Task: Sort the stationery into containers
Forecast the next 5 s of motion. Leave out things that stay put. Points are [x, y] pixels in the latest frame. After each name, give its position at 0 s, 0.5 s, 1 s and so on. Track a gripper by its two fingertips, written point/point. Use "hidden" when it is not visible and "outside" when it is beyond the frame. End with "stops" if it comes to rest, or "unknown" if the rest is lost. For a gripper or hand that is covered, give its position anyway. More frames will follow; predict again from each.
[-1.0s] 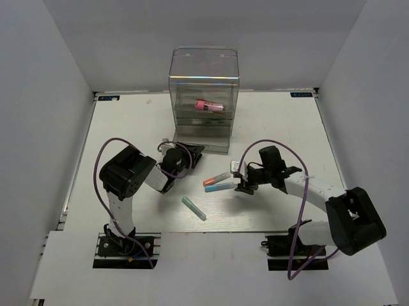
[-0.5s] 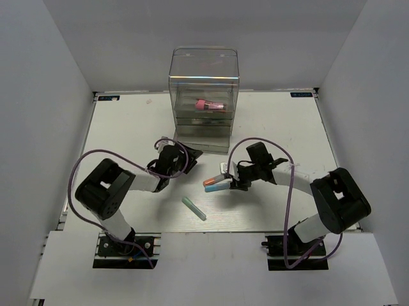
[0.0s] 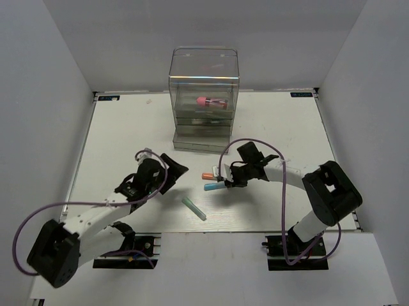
blue highlighter: [219, 185] [215, 173] [208, 137] [208, 141] stops
green highlighter: [194, 208] [194, 208] [194, 208] [194, 208] [194, 208] [197, 197] [203, 171] [205, 141] stops
robot's left gripper: [174, 181]/[186, 169] [169, 202]/[176, 187] [167, 204]/[178, 188] [171, 203]/[185, 188] [180, 213]/[195, 202] [197, 208]/[200, 206] [201, 168]/[204, 166] [203, 140]/[204, 137] [202, 138]/[206, 127] [187, 150]/[192, 139] [169, 185]/[176, 173]
robot's right gripper: [227, 186]/[226, 182] [224, 174]/[223, 170] [215, 138]/[215, 134] [214, 140]/[215, 134] [222, 154]/[224, 148] [229, 161]/[233, 153] [238, 167]/[239, 165] [239, 172]/[241, 168] [234, 182]/[237, 170] [221, 176]/[222, 164] [218, 178]/[218, 175]

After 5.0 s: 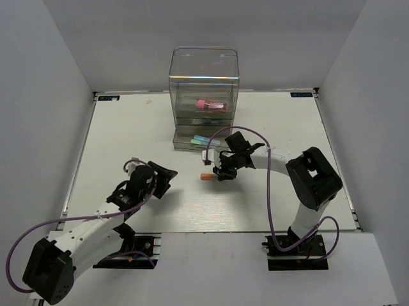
orange highlighter: [215, 177] [213, 160] [208, 136] [208, 136] hidden hidden hidden hidden hidden hidden hidden
clear plastic drawer: [202, 138] [202, 138] [202, 138] [202, 138] [202, 138] [204, 131] [205, 125] [205, 122] stops
robot's right gripper: [218, 178]/[218, 175] [216, 160]/[216, 156] [212, 138]/[214, 133] [208, 151]/[208, 151] [211, 157]/[211, 157] [217, 140]/[217, 140] [215, 135]/[215, 135] [213, 131]/[213, 131] [211, 129]/[211, 129] [208, 137]/[208, 137] [211, 145]/[221, 128]

